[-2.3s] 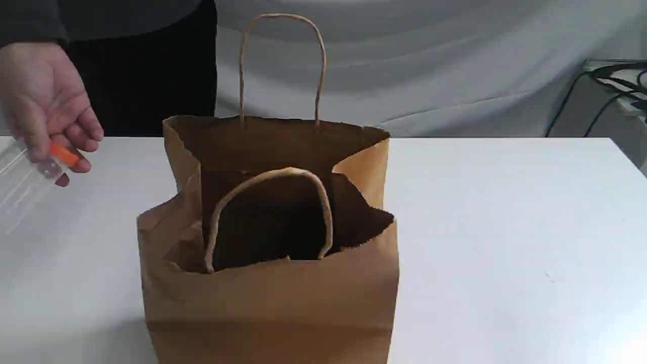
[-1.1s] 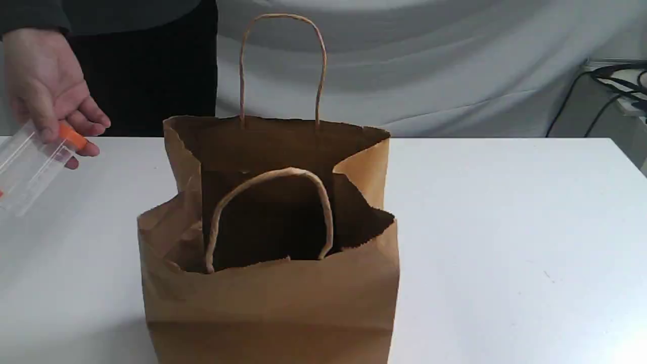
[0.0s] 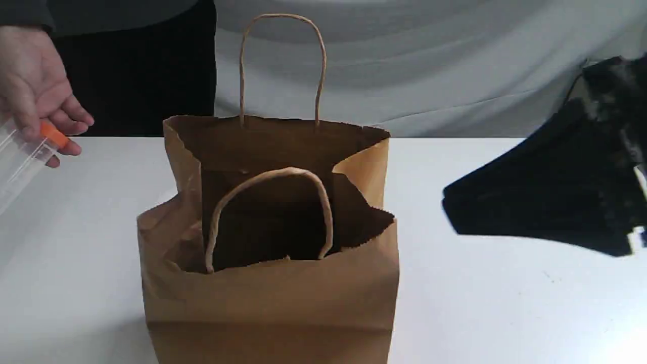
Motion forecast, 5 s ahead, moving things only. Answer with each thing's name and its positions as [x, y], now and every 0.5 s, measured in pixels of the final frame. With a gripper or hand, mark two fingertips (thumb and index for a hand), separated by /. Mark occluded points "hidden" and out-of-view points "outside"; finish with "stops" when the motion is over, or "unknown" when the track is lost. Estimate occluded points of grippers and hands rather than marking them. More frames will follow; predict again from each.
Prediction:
brown paper bag: [271, 261] [271, 261] [271, 261] [271, 261] [271, 261] [271, 261] [271, 261] [272, 260] [273, 258] [273, 255] [275, 241]
clear tube with orange cap: [22, 165] [29, 163] [34, 163] [40, 165] [43, 165] [40, 163] [36, 160] [39, 159] [52, 153] [134, 121] [164, 104]
clear tube with orange cap: [3, 154] [6, 152] [9, 153] [13, 155] [15, 155] [12, 152] [10, 149] [13, 149] [24, 142] [106, 112] [138, 99]
left gripper: outside outside outside outside outside outside [168, 72]/[177, 56] [197, 120]/[206, 107] [218, 129]/[228, 116] [224, 138]/[233, 125] [223, 142]/[232, 129]
right gripper: [449, 217]/[445, 192] [353, 222]/[369, 173] [301, 219]/[317, 180] [305, 215]/[311, 200] [305, 215]/[311, 200] [305, 215]/[311, 200] [305, 215]/[311, 200] [305, 215]/[311, 200] [304, 215]/[310, 199] [303, 214]/[309, 199] [300, 175]/[299, 160]
human hand: [30, 135]/[53, 164] [37, 132]/[58, 161] [43, 131]/[64, 160] [49, 132]/[70, 162] [51, 132]/[72, 161] [48, 130]/[69, 159] [45, 128]/[65, 157] [48, 126]/[68, 155] [58, 116]/[79, 149] [129, 81]/[150, 110] [160, 61]/[181, 91]

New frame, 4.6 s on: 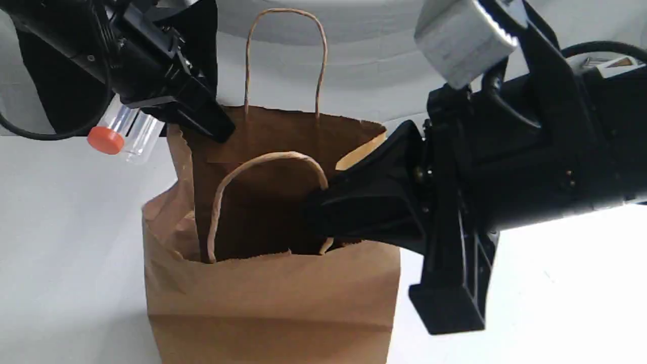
brown paper bag: [273, 255] [275, 238] [339, 233] [306, 227] [293, 225] [293, 225] [284, 219] [276, 212] [267, 205] [275, 208] [280, 211]
clear tube with orange cap: [154, 113] [167, 101] [226, 89] [234, 60] hidden hidden hidden hidden hidden hidden hidden
clear tube with orange cap: [125, 105] [141, 98] [204, 89] [203, 53] hidden hidden hidden hidden hidden hidden hidden
left gripper: [224, 141]/[234, 127] [222, 143]/[231, 129] [224, 162]/[233, 150] [196, 160]/[204, 148] [184, 160]/[192, 148] [185, 161]/[193, 149] [194, 138]/[202, 126] [203, 116]/[211, 103] [212, 93]/[220, 81] [223, 100]/[231, 88] [211, 107]/[220, 94]
right gripper: [303, 214]/[309, 199] [299, 165]/[296, 151] [321, 10]/[317, 0] [281, 22]/[274, 4] [265, 26]/[257, 6] [265, 26]/[257, 6] [270, 73]/[265, 54] [276, 119]/[273, 102] [281, 166]/[281, 151] [294, 177]/[294, 162] [303, 183]/[304, 167]
human hand: [147, 73]/[167, 101] [164, 59]/[184, 89] [210, 53]/[233, 73] [225, 18]/[246, 46] [175, 14]/[195, 32] [83, 31]/[102, 25] outside outside outside outside outside

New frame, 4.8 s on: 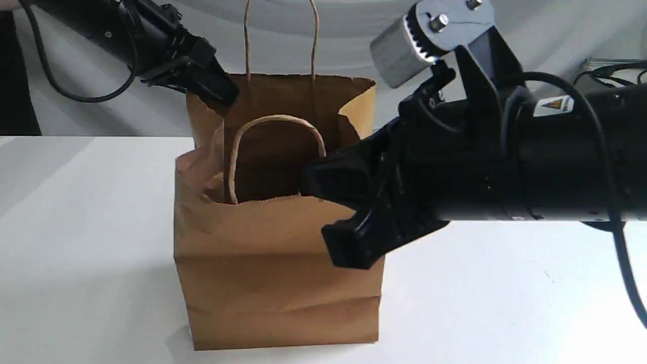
left gripper: [229, 104]/[238, 92] [184, 111]/[193, 97] [138, 118]/[148, 102] [108, 137]/[119, 120] [77, 147]/[89, 126] [49, 138]/[60, 111] outside outside outside outside outside
right gripper: [302, 184]/[302, 169] [305, 180]/[306, 165] [308, 176]/[309, 160] [305, 166]/[305, 150] [358, 146]/[357, 126] [500, 117]/[500, 96] [612, 101]/[616, 87] [605, 131]/[611, 117] outside outside outside

